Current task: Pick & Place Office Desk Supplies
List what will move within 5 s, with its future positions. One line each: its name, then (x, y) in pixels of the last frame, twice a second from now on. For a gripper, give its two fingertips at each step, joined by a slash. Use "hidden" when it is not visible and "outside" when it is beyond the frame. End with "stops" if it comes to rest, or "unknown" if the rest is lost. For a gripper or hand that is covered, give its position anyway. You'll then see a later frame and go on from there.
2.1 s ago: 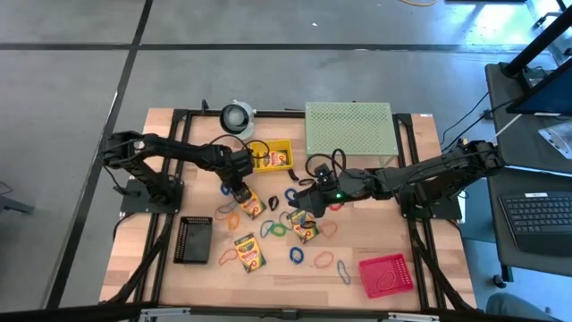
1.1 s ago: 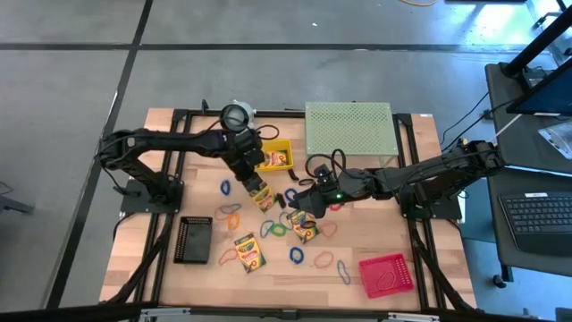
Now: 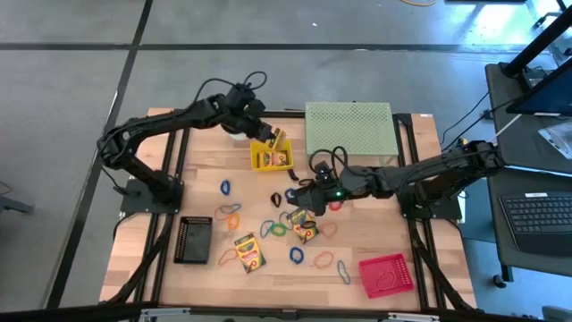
yellow crayon box: (275, 140) (274, 142) (276, 146) (277, 149) (278, 154) (278, 158) stops
robot's left gripper: (270, 129)/(270, 129) (271, 131)/(271, 131) (272, 134)/(272, 134) (274, 138)/(274, 138) (276, 144)/(276, 144) (270, 147)/(270, 147) (266, 146)/(269, 147) (267, 144)/(271, 147) (225, 164)/(230, 169) (219, 177)/(224, 182) (227, 176)/(233, 179)

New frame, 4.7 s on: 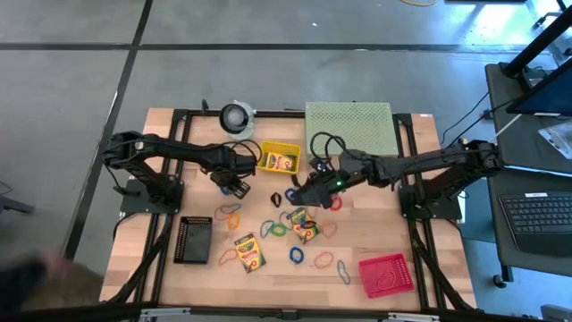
robot's left gripper: (225, 178)/(231, 182) (226, 176)/(233, 179) (224, 179)/(230, 183) (224, 191)/(225, 191) (227, 191)/(227, 191) (225, 188)/(225, 188) (205, 205)/(205, 205) (189, 228)/(189, 228) (197, 231)/(197, 231) (202, 235)/(202, 235) (198, 233)/(202, 238)
robot's right gripper: (291, 203)/(290, 197) (293, 197)/(291, 191) (297, 197)/(294, 191) (302, 192)/(297, 185) (303, 192)/(298, 184) (302, 189)/(297, 180) stops

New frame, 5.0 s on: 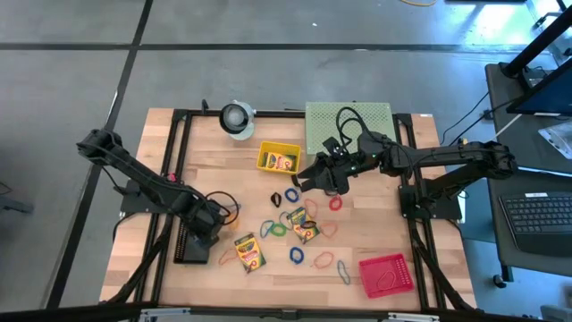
robot's left gripper: (198, 233)/(202, 238) (215, 220)/(221, 226) (234, 214)/(234, 224) (233, 221)/(230, 231) (231, 222)/(229, 230) (231, 230)/(231, 230) (234, 230)/(234, 230) (220, 219)/(220, 220) (202, 232)/(202, 232) (204, 238)/(204, 238) (204, 238)/(204, 238)

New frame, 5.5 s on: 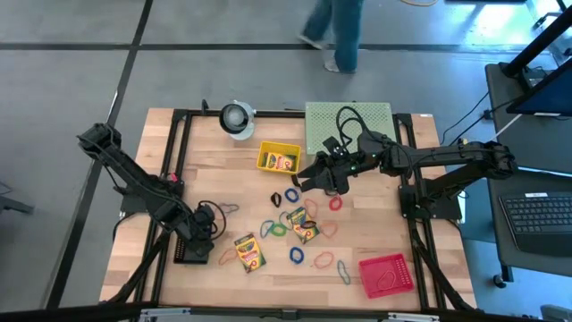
light blue rubber band: (228, 208) (228, 208) hidden hidden hidden hidden hidden hidden hidden hidden (261, 152)
robot's left gripper: (203, 238)/(206, 241) (203, 236)/(208, 243) (235, 216)/(237, 221) (240, 203)/(241, 207) (233, 202)/(232, 211) (237, 202)/(237, 212) (232, 206)/(232, 215) (231, 207)/(231, 207) (250, 194)/(250, 194) (256, 166)/(256, 166) (264, 147)/(264, 147)
robot's right gripper: (301, 184)/(297, 176) (301, 184)/(297, 176) (301, 183)/(297, 175) (301, 182)/(297, 175) (301, 183)/(297, 175) (301, 183)/(297, 175) (300, 183)/(297, 175) (300, 182)/(297, 175) (299, 178)/(296, 170) (298, 166)/(296, 155) (299, 139)/(299, 134)

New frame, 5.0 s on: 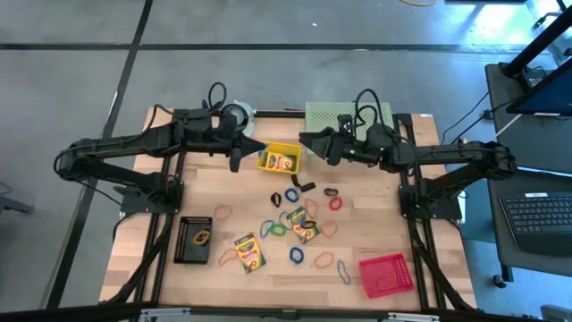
light blue rubber band: (261, 152) (273, 147) (287, 144) (296, 146) (297, 146) (298, 146) (329, 190) (350, 221) hidden hidden hidden
robot's left gripper: (264, 147)/(264, 147) (273, 141)/(273, 141) (289, 141)/(289, 141) (296, 144)/(296, 144) (295, 142)/(295, 142) (290, 138)/(289, 140) (272, 169)/(269, 171) (257, 187)/(256, 190) (256, 191)/(256, 194) stops
robot's right gripper: (299, 139)/(299, 134) (293, 147)/(295, 141) (289, 149)/(293, 141) (289, 148)/(292, 143) (291, 145)/(291, 145) (294, 144)/(294, 144) (323, 186)/(323, 186) (374, 243)/(374, 243) (384, 275)/(384, 275) (375, 286)/(376, 285) (377, 289)/(382, 287)

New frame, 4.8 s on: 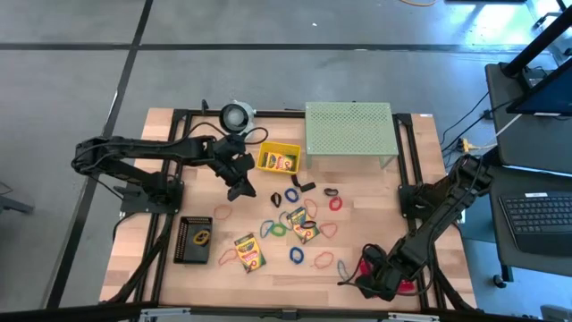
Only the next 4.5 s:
robot's left gripper: (255, 195)/(255, 197) (250, 196)/(250, 199) (250, 196)/(250, 198) (249, 197)/(249, 199) (247, 191)/(247, 193) (242, 189)/(242, 191) stops
robot's right gripper: (376, 285)/(378, 284) (371, 296)/(384, 290) (378, 292)/(388, 287) (379, 277)/(387, 272) (345, 232)/(350, 228) (334, 235)/(337, 229) (331, 234)/(332, 228) (330, 238)/(328, 230) (331, 238)/(329, 229) (333, 230)/(333, 229)

